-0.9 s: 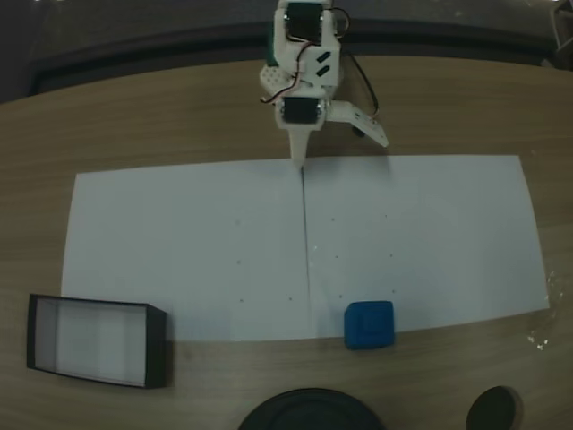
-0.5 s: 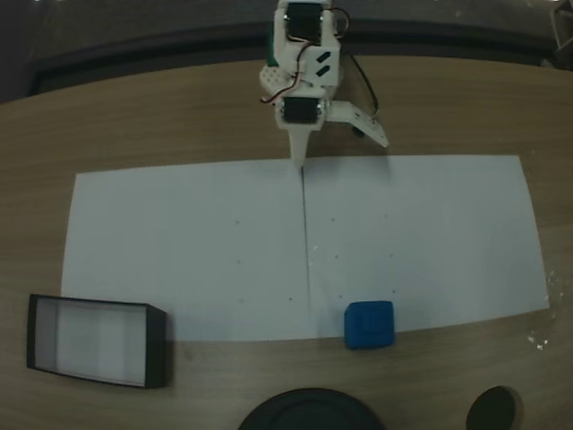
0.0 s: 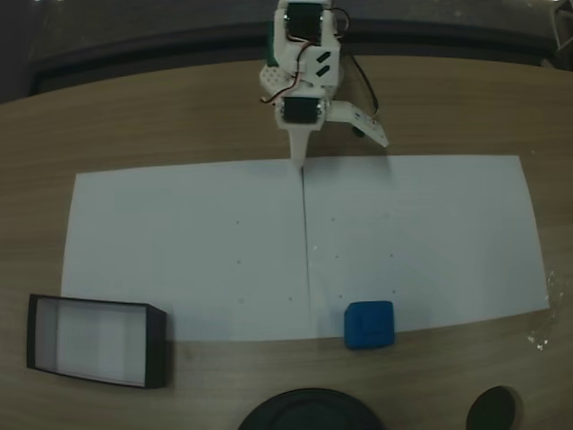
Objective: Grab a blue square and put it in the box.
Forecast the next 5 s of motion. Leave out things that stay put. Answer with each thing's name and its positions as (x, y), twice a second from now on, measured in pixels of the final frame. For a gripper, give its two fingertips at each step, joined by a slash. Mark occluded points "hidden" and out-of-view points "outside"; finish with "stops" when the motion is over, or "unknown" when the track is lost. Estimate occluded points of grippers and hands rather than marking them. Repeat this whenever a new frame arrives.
blue cube: (369, 325) (369, 325) (369, 325) (369, 325) (369, 325) (369, 325) (368, 321) (195, 299) (94, 297) (98, 314) (102, 330)
white robot gripper: (298, 168)/(299, 162) (298, 169)/(299, 163) (312, 189)/(312, 183) (356, 214)/(342, 185) (377, 315)/(360, 263) (379, 340)/(362, 286) (377, 342)/(364, 302) (188, 310)/(199, 285) (89, 293)/(109, 276) (112, 293)/(125, 280) (134, 292)/(140, 285)

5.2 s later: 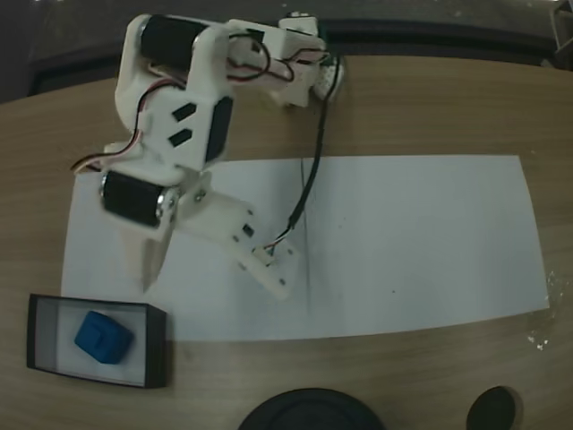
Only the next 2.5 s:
white robot gripper: (143, 292)/(147, 287) (206, 214)/(208, 210) (269, 137)/(269, 134) (320, 82)/(319, 80) (323, 126)/(322, 122) (322, 178)/(321, 173)

